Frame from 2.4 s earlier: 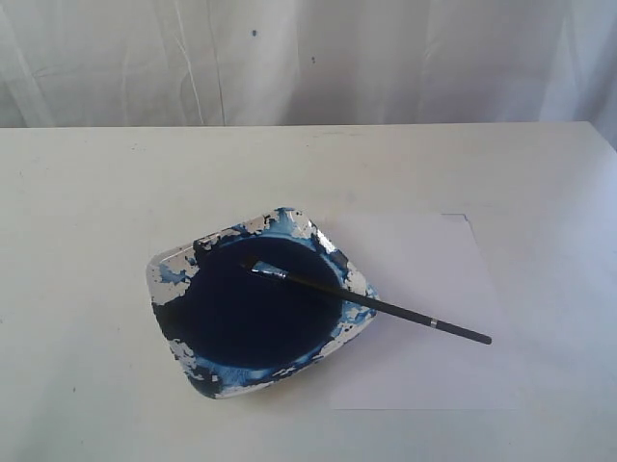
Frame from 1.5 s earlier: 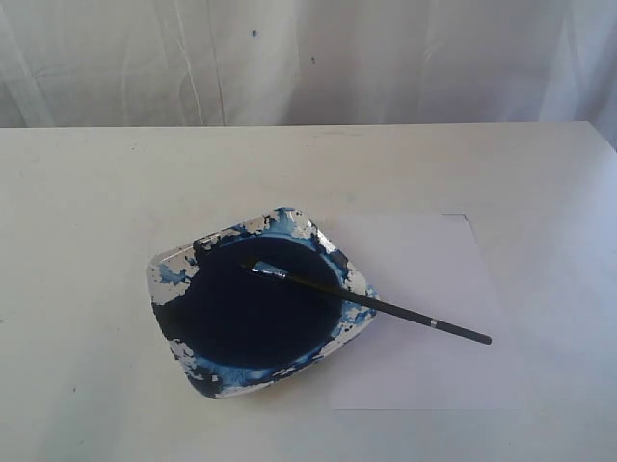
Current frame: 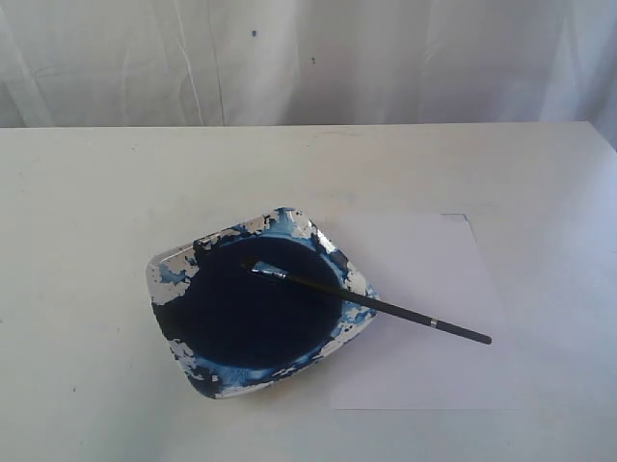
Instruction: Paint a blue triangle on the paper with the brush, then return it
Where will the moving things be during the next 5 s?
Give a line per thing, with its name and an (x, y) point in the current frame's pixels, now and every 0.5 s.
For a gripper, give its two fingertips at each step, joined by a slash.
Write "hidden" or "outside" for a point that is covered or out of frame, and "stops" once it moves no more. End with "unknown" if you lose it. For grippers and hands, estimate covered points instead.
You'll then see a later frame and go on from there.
robot's left gripper: outside (55, 155)/(58, 156) (89, 208)/(92, 208) (142, 162)/(144, 162) (261, 180)/(262, 181) (399, 306)/(401, 309) (440, 349)/(442, 354) (428, 361)/(430, 365) (402, 371)/(404, 375) (417, 386)/(419, 390) (388, 399)/(390, 403)

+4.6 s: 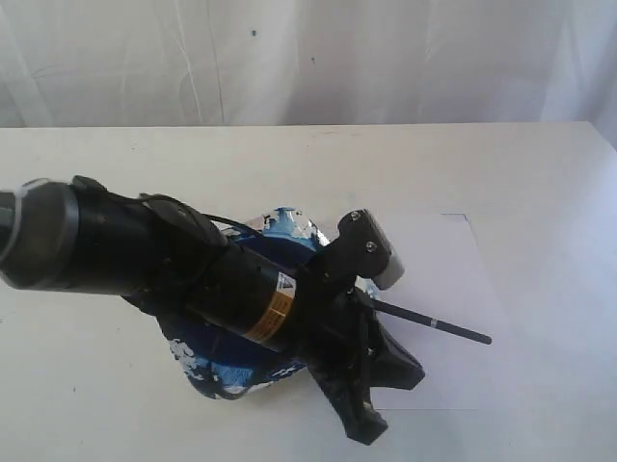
robot's left gripper: (425, 393)/(427, 397) (372, 391)/(374, 395) (357, 403)/(359, 406) (364, 414)/(366, 418) (358, 403)/(360, 406) (347, 391)/(349, 394) (349, 392)/(350, 396) (353, 401)/(354, 404) (353, 400)/(355, 404) (353, 400)/(355, 404) (357, 409)/(358, 412)

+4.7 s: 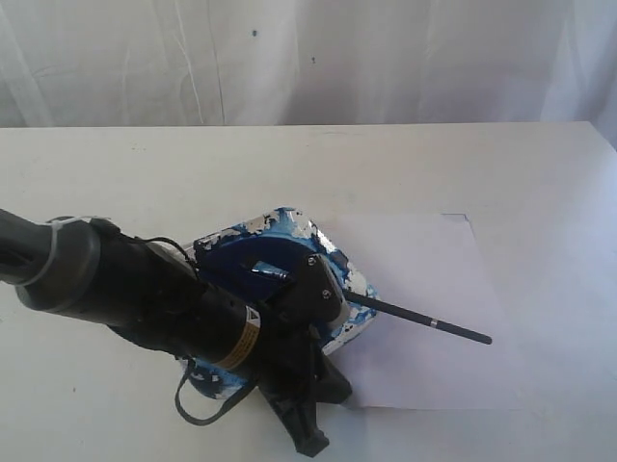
robot's left gripper: (352, 406)/(354, 409) (358, 407)/(359, 411) (359, 384)/(360, 388) (353, 401)/(354, 404) stops
robot's right gripper: outside outside outside (602, 355)/(602, 355) (613, 299)/(613, 299) (522, 343)/(522, 343) (496, 363)/(496, 363) (427, 316)/(427, 316) (414, 290)/(463, 250) (441, 304)/(482, 255) (464, 319)/(503, 274)

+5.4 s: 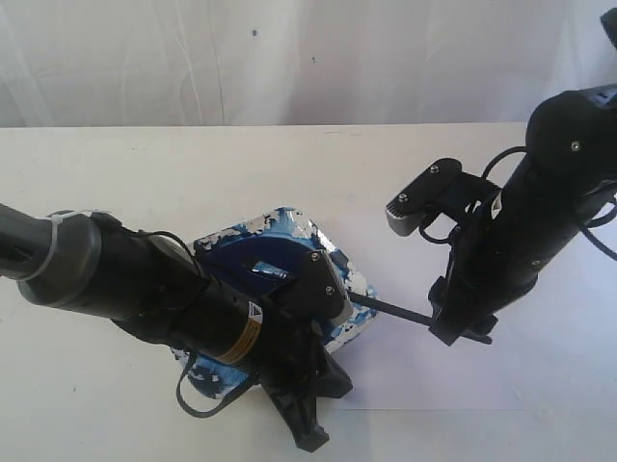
black paintbrush: (367, 301) (367, 301) (367, 301) (367, 301) (367, 301) (369, 282) (370, 257) (372, 232) (387, 242) (401, 249) (432, 241)
robot's right gripper: (440, 329)/(471, 288) (428, 338)/(454, 302) (433, 344)/(456, 314) (439, 341)/(453, 322) (440, 340)/(452, 324) (441, 331)/(447, 324) (443, 327)/(449, 320) (447, 273)/(453, 265) (451, 297)/(456, 289) (469, 284)/(474, 276) (471, 270)/(476, 262)

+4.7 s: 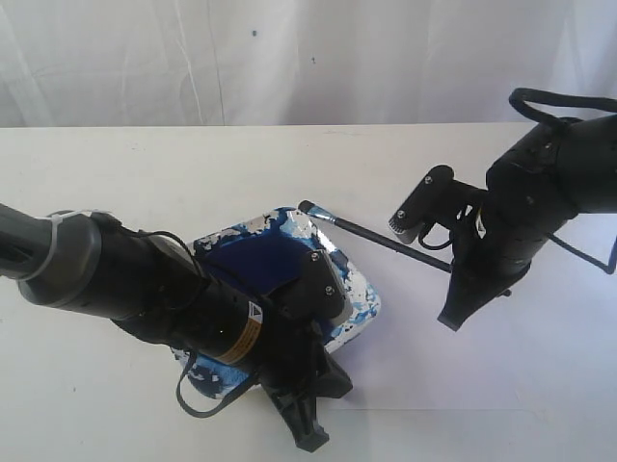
black paintbrush: (405, 249) (450, 236) (496, 222) (528, 218) (515, 255) (537, 249) (558, 197) (569, 183) (580, 169) (554, 211) (503, 290)
robot's left gripper: (352, 400)/(354, 404) (352, 400)/(354, 404) (352, 400)/(354, 404) (352, 400)/(354, 404) (352, 400)/(354, 404) (352, 400)/(354, 404) (352, 400)/(354, 404) (382, 386)/(383, 390) (389, 343)/(390, 347) (305, 222)/(307, 226) (208, 162)/(210, 164)
robot's right gripper: (470, 284)/(475, 276) (482, 243)/(487, 235) (582, 223)/(589, 213) outside outside outside outside (591, 334)/(604, 333) (526, 308)/(533, 314) (510, 321)/(515, 327) (488, 422)/(495, 424)

